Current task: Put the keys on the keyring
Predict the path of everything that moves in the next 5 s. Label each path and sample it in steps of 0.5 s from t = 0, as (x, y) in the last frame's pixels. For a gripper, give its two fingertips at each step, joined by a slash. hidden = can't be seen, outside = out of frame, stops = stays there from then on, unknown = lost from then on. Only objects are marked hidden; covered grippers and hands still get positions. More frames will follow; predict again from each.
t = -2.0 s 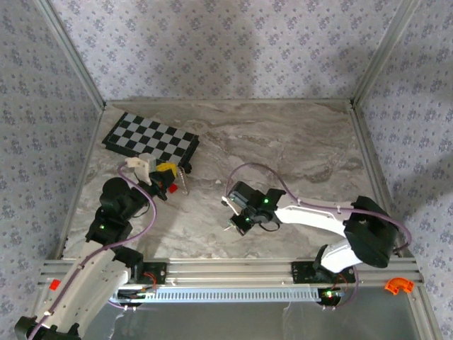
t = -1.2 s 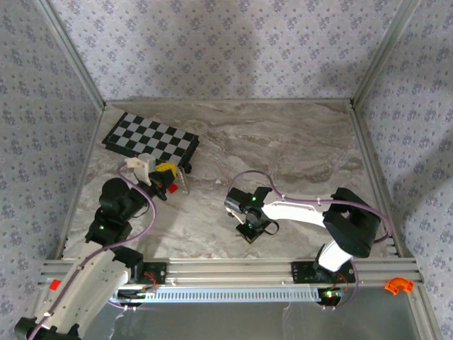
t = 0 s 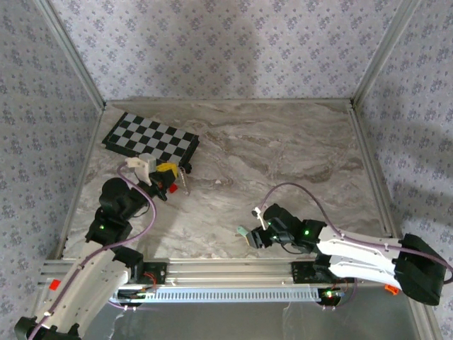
metal keyring with keys: (184, 181) (185, 181) (185, 181) (185, 181) (185, 182) (190, 185) (210, 199) (220, 220) (222, 219) (223, 221) (224, 224)
key with green tag: (242, 232) (242, 232) (242, 232) (242, 232) (242, 232) (241, 230) (234, 217) (231, 217) (230, 218) stops
robot's left gripper: (174, 165)/(174, 165) (174, 164)/(174, 164) (175, 166)/(175, 166) (175, 165)/(175, 166) (175, 165)/(175, 166) (181, 169)/(181, 169) (206, 190)/(206, 190) (217, 211)/(217, 211) (220, 213)/(220, 214) stops
robot's right gripper: (248, 237)/(256, 231) (247, 239)/(252, 236) (248, 239)/(252, 236) (248, 237)/(250, 236) (248, 237)/(248, 237) (242, 225)/(242, 224) (237, 210)/(237, 209) (234, 212)/(234, 211) (232, 213)/(232, 213) stops

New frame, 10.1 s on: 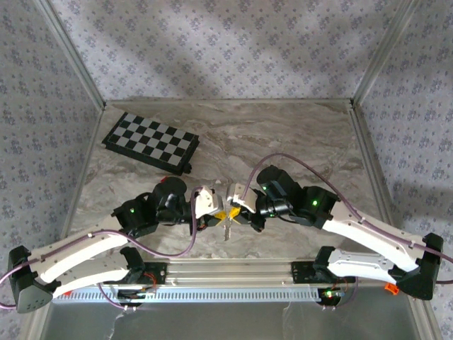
robot's left gripper: (225, 215)/(225, 215) (225, 217)/(225, 217) (224, 217)/(224, 217) (226, 214)/(226, 214) (225, 209)/(225, 209) (223, 209)/(223, 209) (224, 210)/(224, 210) (224, 210)/(224, 211) (224, 211)/(224, 211) (224, 211)/(224, 211) (219, 205)/(221, 214)
robot's right gripper: (231, 216)/(231, 215) (230, 219)/(230, 218) (229, 221)/(229, 220) (229, 219)/(229, 218) (233, 221)/(234, 214) (237, 206)/(239, 198) (230, 213)/(231, 205) (228, 215)/(229, 208) (227, 214)/(227, 212) (226, 214)/(226, 213) (229, 211)/(229, 210)

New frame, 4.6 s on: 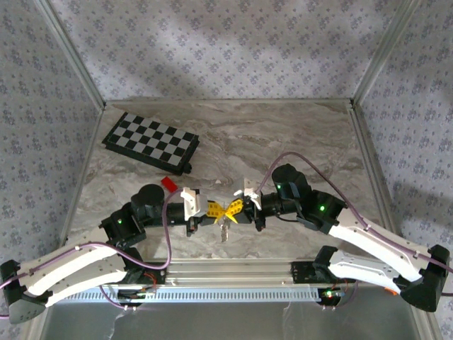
robot's left gripper: (224, 211)/(224, 211) (218, 204)/(220, 213) (221, 204)/(223, 214) (222, 207)/(224, 213) (225, 211)/(225, 214) (227, 216)/(227, 216) (227, 211)/(227, 211) (229, 208)/(229, 209) stops
robot's right gripper: (226, 214)/(226, 213) (230, 211)/(230, 211) (231, 212)/(231, 211) (231, 214)/(231, 214) (230, 215)/(230, 214) (231, 216)/(231, 215) (229, 213)/(230, 205) (231, 210)/(232, 202) (232, 209)/(233, 202) (233, 214)/(234, 206) (234, 213)/(234, 208)

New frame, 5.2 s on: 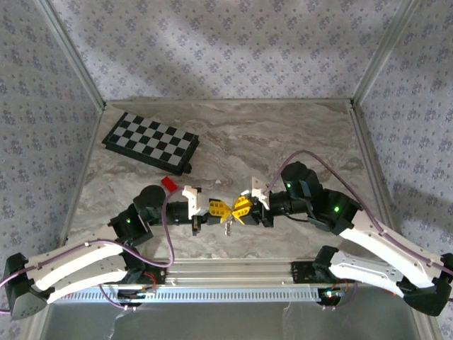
metal keyring with keys: (229, 220) (231, 221) (234, 226) (234, 226) (233, 225) (233, 225) (233, 226) stops

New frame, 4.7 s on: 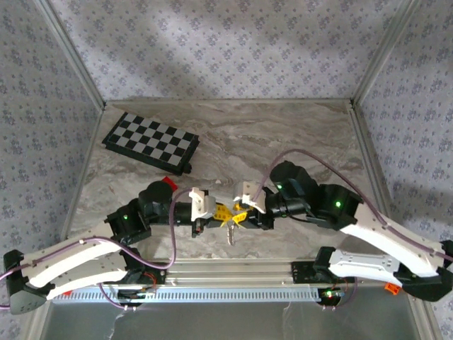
robot's right gripper: (234, 218)/(234, 209) (235, 215)/(236, 205) (236, 210)/(236, 209) (232, 214)/(232, 213) (229, 218)/(229, 209) (232, 215)/(232, 214) (230, 215)/(230, 215) (228, 221)/(228, 214) (228, 218)/(228, 217) (228, 215)/(229, 214) (233, 220)/(233, 213)

